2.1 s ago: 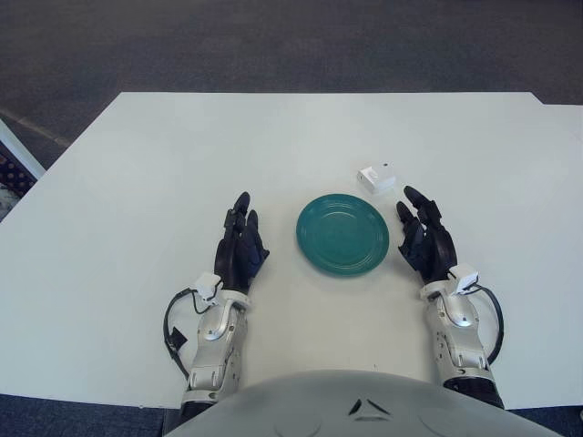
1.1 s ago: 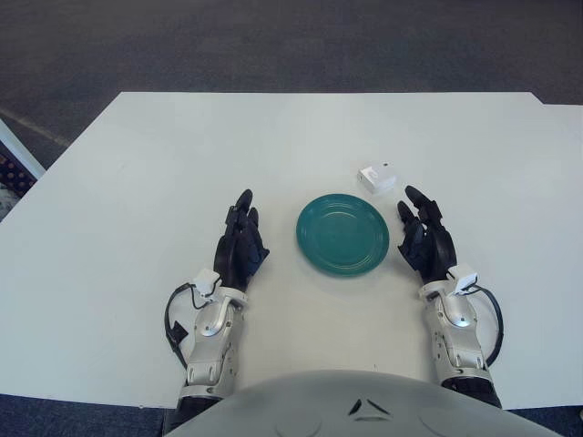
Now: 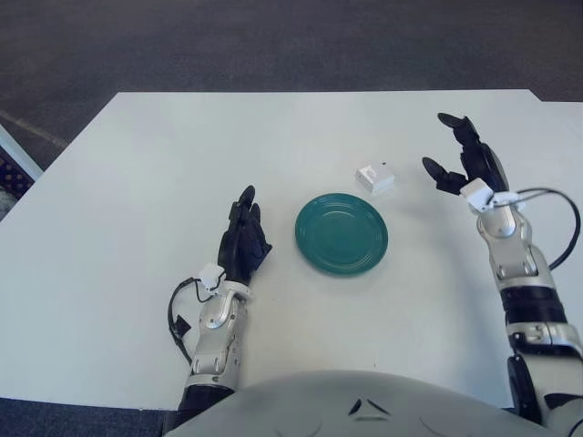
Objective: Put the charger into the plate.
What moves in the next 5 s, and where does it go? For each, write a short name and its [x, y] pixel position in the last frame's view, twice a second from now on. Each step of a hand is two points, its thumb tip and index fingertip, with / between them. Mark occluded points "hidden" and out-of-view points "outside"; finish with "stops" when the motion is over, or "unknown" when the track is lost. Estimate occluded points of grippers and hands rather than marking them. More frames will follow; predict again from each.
left robot hand: [256, 205]/[251, 188] [256, 203]/[251, 185] [256, 202]/[251, 184] [254, 202]/[249, 184] [252, 202]/[247, 184] [258, 207]/[252, 188] [260, 208]/[255, 189] [264, 208]/[260, 190] [268, 211]/[264, 194] [272, 214]/[268, 197] [276, 217]/[271, 201]
right robot hand: [424, 160]/[440, 116] [395, 164]/[404, 114] [389, 173]/[394, 127] [390, 183]/[390, 138] [391, 193]/[387, 149] [393, 189]/[375, 142] [398, 182]/[373, 133] [402, 181]/[370, 134] [401, 185]/[368, 141] [398, 191]/[364, 148] [394, 198]/[361, 156]

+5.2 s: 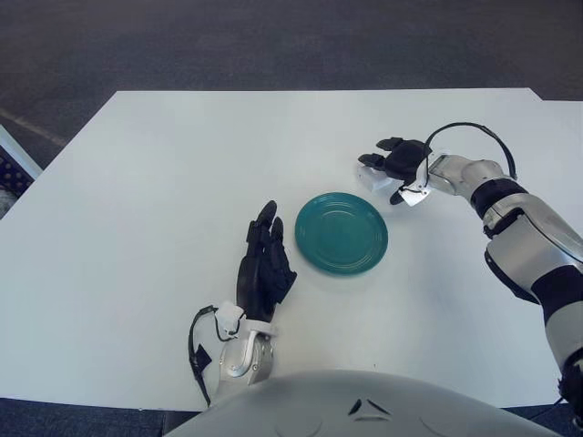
left robot hand: [278, 218]/[272, 202] [274, 222]/[270, 206] [271, 225]/[268, 209] [271, 226]/[269, 211] [270, 225]/[267, 211] [269, 226]/[266, 212] [269, 228]/[265, 213] [268, 228]/[264, 213] [267, 228]/[263, 213] [266, 225]/[261, 210] [266, 221]/[259, 207]
right robot hand: [393, 201]/[360, 159] [386, 204]/[358, 160] [381, 206]/[356, 161] [381, 206]/[357, 161] [382, 205]/[360, 160] [383, 204]/[366, 166] [383, 204]/[373, 174] [383, 204]/[372, 174] [383, 205]/[372, 175] [380, 204]/[370, 174] [377, 201]/[369, 172]

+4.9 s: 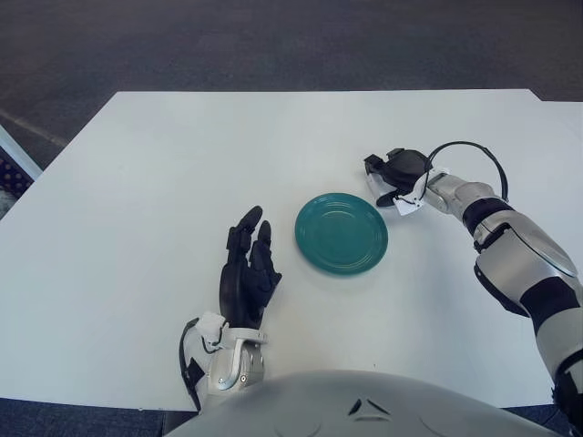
white charger: [383, 184] [381, 161] [380, 148] [373, 159] [363, 174] [354, 189] [349, 204] [346, 219] [344, 232] stops
right robot hand: [378, 204]/[368, 174] [374, 179]/[367, 149] [373, 168]/[365, 138] [369, 179]/[355, 149] [364, 195]/[344, 165] [358, 211]/[332, 180] [355, 227]/[328, 197] [353, 240]/[324, 211] [352, 252]/[322, 224] stops

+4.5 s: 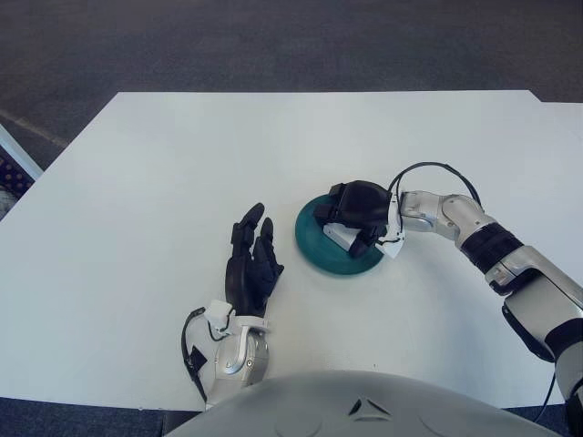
left robot hand: [268, 219]/[261, 205] [272, 221]/[265, 207] [271, 220]/[264, 205] [264, 214]/[257, 199] [265, 215]/[258, 199] [258, 222]/[248, 200] [251, 228]/[237, 201] [247, 225]/[233, 197] [246, 209]/[236, 185] [245, 192]/[240, 174] [243, 197]/[237, 178]
right robot hand: [352, 254]/[321, 226] [351, 252]/[321, 224] [352, 257]/[317, 225] [354, 271]/[305, 233] [354, 268]/[304, 225] [355, 236]/[306, 188] [356, 205]/[308, 151] [360, 181]/[322, 131] [369, 169]/[355, 136] [377, 157]/[387, 140] [378, 166]/[388, 151]

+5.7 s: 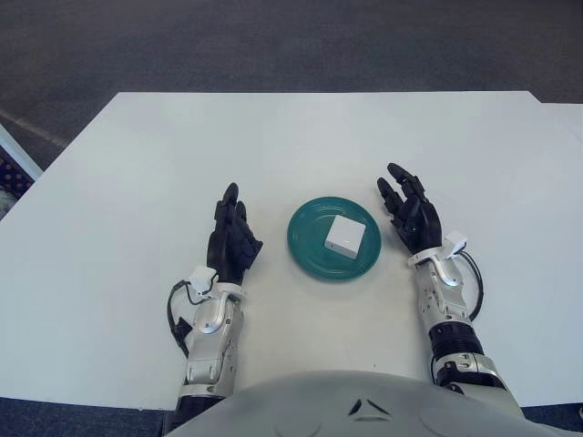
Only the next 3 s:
left robot hand: [240, 203]/[233, 185] [242, 199]/[235, 182] [244, 195]/[237, 178] [245, 192]/[239, 176] [248, 191]/[242, 175] [250, 190]/[245, 174] [251, 189]/[247, 173]
right robot hand: [380, 180]/[390, 166] [391, 176]/[402, 162] [403, 172]/[414, 159] [412, 172]/[423, 158] [411, 184]/[419, 169] [410, 197]/[416, 181] [409, 204]/[414, 188]

